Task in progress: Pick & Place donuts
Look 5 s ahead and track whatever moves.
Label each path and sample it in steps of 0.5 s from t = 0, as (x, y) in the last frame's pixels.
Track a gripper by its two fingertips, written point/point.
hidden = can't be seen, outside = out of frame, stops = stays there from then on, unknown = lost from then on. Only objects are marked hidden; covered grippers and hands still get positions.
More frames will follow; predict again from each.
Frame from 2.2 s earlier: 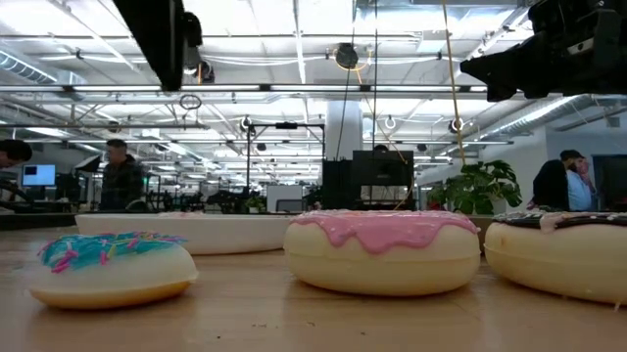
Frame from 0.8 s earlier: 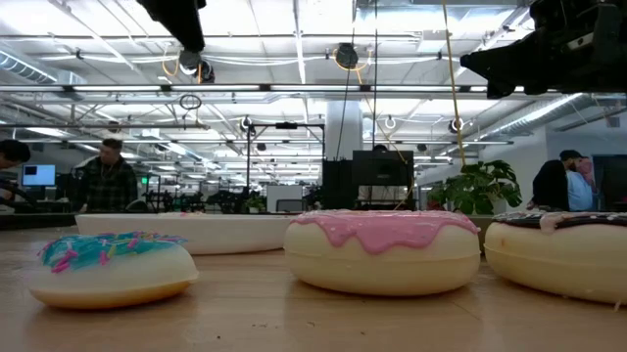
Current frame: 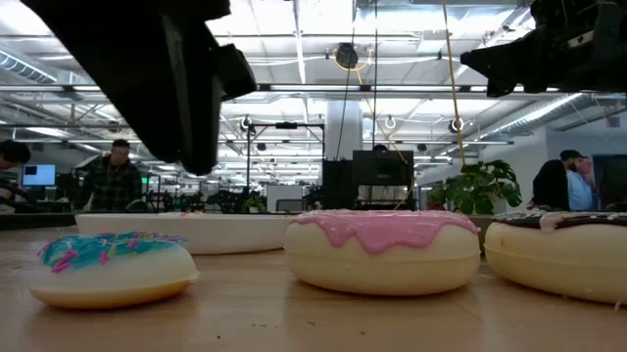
small blue donut with sprinkles: (113, 271) (110, 271) (110, 275) (113, 277) (137, 194) (170, 77) (209, 94) (235, 171) (237, 201) (240, 210) (244, 219)
robot's left gripper: (208, 163)/(179, 147) (175, 232)/(105, 228) (177, 232)/(123, 227) (175, 297)/(118, 313) (152, 269)/(148, 269) (184, 40)/(183, 38) (233, 97)/(233, 97) (241, 188)/(241, 187) (247, 206)/(247, 205) (247, 230)/(244, 231) (256, 183)/(253, 180)

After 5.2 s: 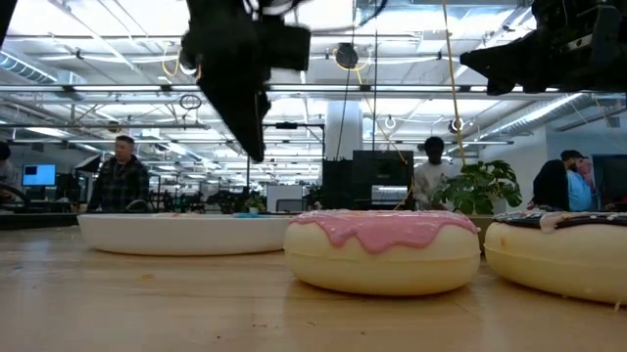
robot's left gripper: (266, 162)/(261, 153) (258, 10)/outside outside outside (128, 54)/outside (136, 58)/outside (58, 59)/outside outside outside outside outside

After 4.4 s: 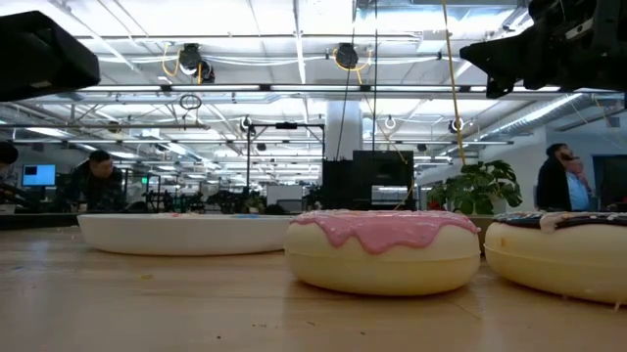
red frosted donut: hidden hidden hidden hidden hidden (164, 69) (158, 197) (164, 208) (183, 174) (192, 173) (200, 172)
robot's left gripper: outside outside outside outside outside (191, 77)/(186, 74) (167, 216)/(161, 216) (176, 229)/(158, 226) (211, 191)/(184, 177) (214, 174)/(209, 173) (227, 176)/(205, 170)

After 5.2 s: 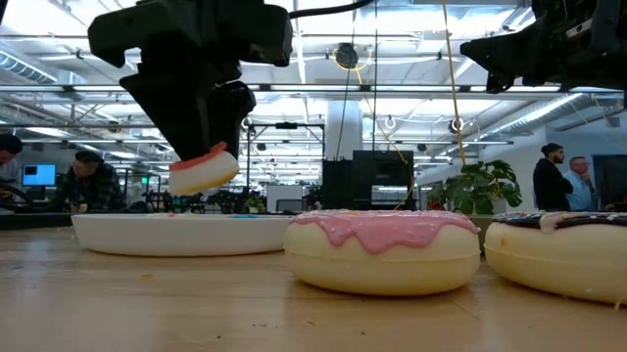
red frosted donut: (204, 171) (200, 176) (197, 182) (177, 182) (192, 179) (215, 176) (221, 207) (214, 226) stops
robot's left gripper: (235, 176)/(205, 172) (225, 180)/(216, 175) (195, 184)/(196, 183) (174, 185)/(171, 183) (179, 187)/(181, 182) (205, 186)/(216, 177) (208, 184)/(220, 176) (206, 180)/(210, 172) (162, 27)/outside (204, 29)/(203, 28) (188, 35)/(188, 35)
robot's right gripper: (468, 41)/(468, 41) (492, 32)/(492, 32) (375, 31)/(375, 31) (260, 65)/(260, 65) (243, 106)/(243, 106) (231, 138)/(231, 138) (229, 149)/(229, 149) (231, 141)/(231, 141) (378, 14)/(378, 14) (448, 12)/(448, 12) (461, 18)/(461, 18)

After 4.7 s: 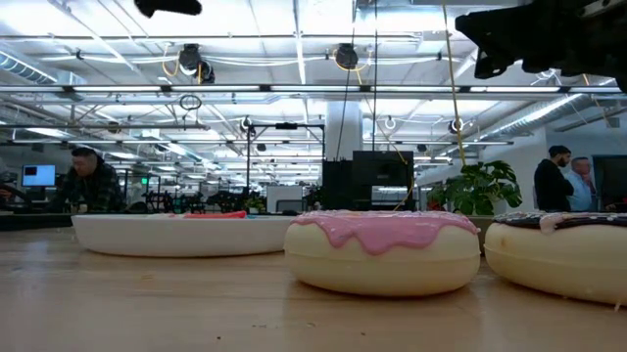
robot's left gripper: (207, 13)/(207, 12) (178, 52)/(177, 51) (171, 88)/(171, 87) (172, 85)/(172, 84) (172, 72)/(172, 71) (172, 67)/(172, 66) (172, 69)/(172, 68) (173, 77)/(172, 77) stops
robot's right gripper: (459, 15)/(459, 15) (461, 23)/(461, 23) (461, 24)/(461, 24) (435, 22)/(435, 22) outside outside outside outside outside outside outside

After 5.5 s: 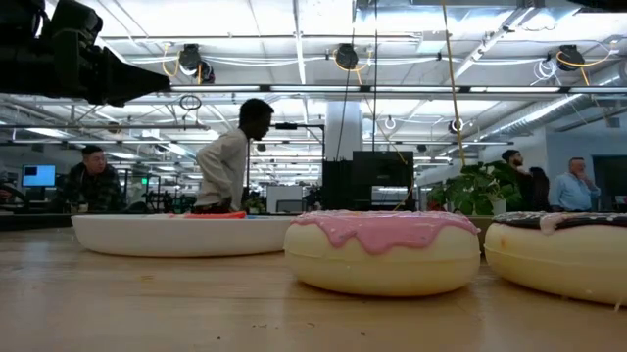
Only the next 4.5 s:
large blue frosted donut: hidden hidden (415, 128) (426, 179) (426, 198) (429, 205) (439, 219) (438, 217) (437, 220) (437, 225)
robot's right gripper: outside (465, 28)/(465, 30) (420, 140)/(420, 140) (439, 213)/(438, 213) (435, 214)/(435, 214) (433, 220)/(433, 220) (452, 241)/(452, 241) (442, 232)/(441, 233) (439, 216)/(438, 220) (444, 143)/(443, 157)

